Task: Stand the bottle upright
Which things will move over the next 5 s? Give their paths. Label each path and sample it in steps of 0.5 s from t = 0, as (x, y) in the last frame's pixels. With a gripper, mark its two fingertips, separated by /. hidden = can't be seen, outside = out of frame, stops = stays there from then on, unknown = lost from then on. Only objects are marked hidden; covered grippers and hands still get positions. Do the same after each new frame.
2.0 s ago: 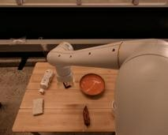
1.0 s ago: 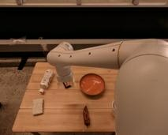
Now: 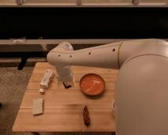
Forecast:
robot's right gripper: (59, 89)/(75, 87) (57, 89)/(73, 85) (44, 89)/(57, 80) (39, 90)/(47, 78) (37, 95)/(41, 81) (38, 99)/(37, 85) (38, 101)/(35, 87) (39, 100)/(36, 87) stops

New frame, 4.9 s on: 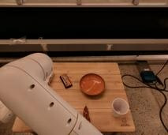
robot's right gripper: (39, 100)/(36, 87) (39, 100)/(36, 87) (40, 100)/(36, 87) (39, 99)/(35, 86) (39, 97)/(34, 84) (38, 92)/(36, 87) (37, 90)/(37, 89) (37, 95)/(34, 87) (38, 101)/(32, 85) (39, 101)/(34, 85) (39, 100)/(34, 84)

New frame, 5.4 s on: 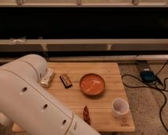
white plastic bottle: (47, 80) (47, 80) (47, 80) (47, 79) (48, 79) (48, 76) (48, 75) (48, 75) (44, 76) (41, 79) (39, 81)
robot's right gripper: (38, 98)/(33, 82) (38, 95)/(33, 80) (39, 93)/(33, 78) (40, 92)/(34, 77) (41, 92)/(35, 78) (41, 90)/(37, 79) (40, 86)/(39, 84) (39, 86)/(39, 85) (38, 86)/(37, 85) (35, 89)/(35, 88) (35, 89)/(34, 88)

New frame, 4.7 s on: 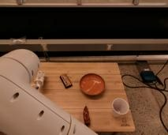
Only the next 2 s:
white plastic bottle: (40, 80) (39, 81) (39, 83) stops
robot's right gripper: (35, 89)/(35, 88) (34, 89)/(33, 88) (34, 88)/(33, 87) (34, 87)/(33, 86) (34, 85)/(33, 84)

